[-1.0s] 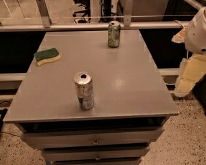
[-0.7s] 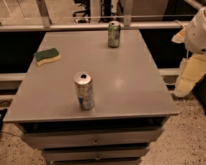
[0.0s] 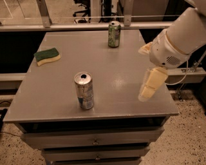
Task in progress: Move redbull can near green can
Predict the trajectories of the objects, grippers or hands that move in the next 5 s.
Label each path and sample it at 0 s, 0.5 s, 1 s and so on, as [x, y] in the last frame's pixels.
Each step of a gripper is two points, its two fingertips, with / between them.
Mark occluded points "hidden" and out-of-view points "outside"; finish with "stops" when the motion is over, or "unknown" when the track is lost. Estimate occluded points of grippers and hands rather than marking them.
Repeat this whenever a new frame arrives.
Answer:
silver and blue Red Bull can: [85, 91] [85, 91] [85, 91] [85, 91] [85, 91] [86, 87] [100, 71] [114, 55] [117, 52] [123, 45] [129, 35]
robot gripper: [142, 99]/[139, 51] [118, 99]/[118, 55] [94, 100]/[97, 58] [87, 102]/[90, 63] [80, 103]/[84, 67] [79, 89]/[84, 71] [93, 73]/[99, 55] [107, 58]/[114, 39] [110, 55]/[117, 34] [117, 48]/[124, 29] [123, 38]/[130, 21]

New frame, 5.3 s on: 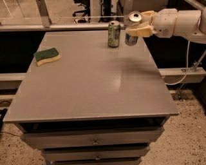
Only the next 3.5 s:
silver and blue Red Bull can: [133, 29] [134, 28] [136, 31] [134, 33] [132, 35] [129, 35] stops
robot gripper: [127, 31]/[135, 15] [128, 30]/[136, 16] [130, 32]/[137, 20] [129, 34]/[135, 23] [127, 34]/[133, 24] [124, 35]/[130, 25] [121, 39]/[131, 24] [125, 43]/[138, 23]

